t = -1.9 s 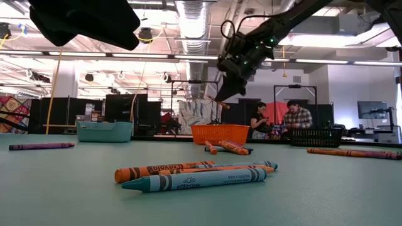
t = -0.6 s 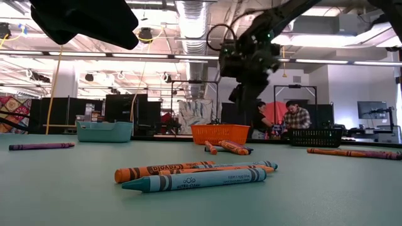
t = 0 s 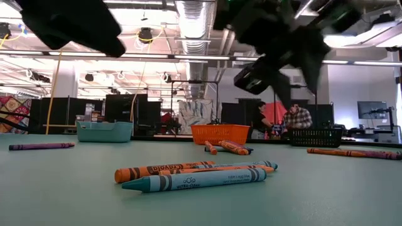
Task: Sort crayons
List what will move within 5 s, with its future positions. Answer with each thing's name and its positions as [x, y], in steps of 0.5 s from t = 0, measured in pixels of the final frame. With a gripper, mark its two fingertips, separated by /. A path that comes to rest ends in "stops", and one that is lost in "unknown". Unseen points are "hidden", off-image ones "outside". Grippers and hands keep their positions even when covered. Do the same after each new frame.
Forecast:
robot's left gripper: [126, 48]/[121, 34] [87, 81]/[66, 75] [122, 84]/[106, 84] [150, 91]/[139, 94] [182, 99]/[175, 106] [195, 106]/[192, 112] [198, 112]/[195, 115] [202, 109]/[199, 113] stops
robot's right gripper: [313, 92]/[291, 106] outside/[391, 106] outside outside outside outside outside outside outside outside outside

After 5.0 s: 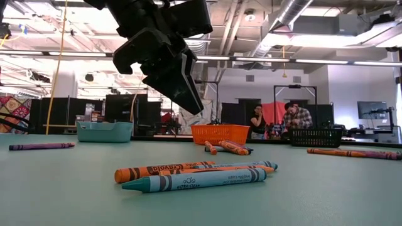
purple crayon: hidden hidden hidden [336, 75] [326, 83] [316, 92] [308, 99] hidden hidden hidden hidden
robot's right gripper: outside outside outside [321, 71]/[321, 71] [297, 64]/[297, 64] [297, 73]/[297, 73] [310, 103]/[310, 103] [317, 116]/[317, 116] [315, 117]/[316, 116] stops

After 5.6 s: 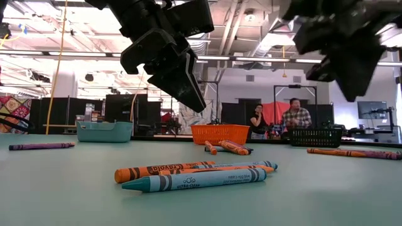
robot's right gripper: [361, 95]/[353, 100] outside outside outside outside outside outside outside outside outside outside

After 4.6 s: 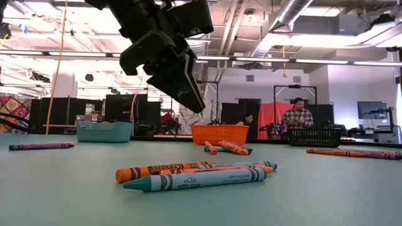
purple crayon: hidden hidden [290, 51] [301, 58] [311, 77] [317, 101] hidden hidden hidden hidden hidden
robot's right gripper: outside outside [323, 61]/[323, 61] [311, 54]/[311, 54] [330, 84]/[330, 84] [327, 102]/[327, 102] [325, 109]/[325, 109] [321, 109]/[321, 108] [321, 109]/[322, 108] [328, 111]/[329, 112] [365, 101]/[362, 104]

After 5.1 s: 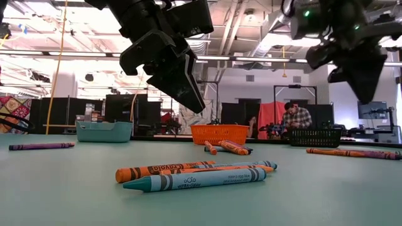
robot's left gripper: [204, 109]/[202, 112] [204, 109]/[202, 112] [205, 108]/[203, 111] [220, 95]/[220, 97] [226, 91]/[227, 91] [225, 92]/[226, 92] [224, 92]/[225, 92] [224, 90]/[224, 90] [241, 60]/[240, 56] outside outside
robot's right gripper: [372, 100]/[368, 102] outside outside outside outside outside outside outside outside outside outside

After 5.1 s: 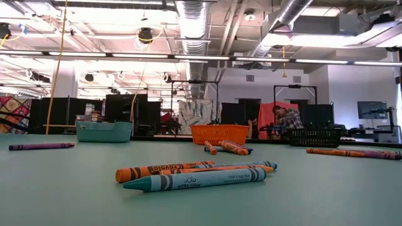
light blue crayon: hidden hidden hidden hidden hidden hidden hidden [137, 84] [120, 89] hidden hidden
robot's left gripper: outside outside outside outside outside outside [193, 41]/[193, 41] [151, 86]/[150, 86] [127, 91]/[127, 91] [117, 113]/[116, 113] [118, 114]/[116, 117]
robot's right gripper: outside outside outside outside outside outside outside outside/[392, 30] outside/[400, 17] outside/[400, 3] outside/[381, 10]

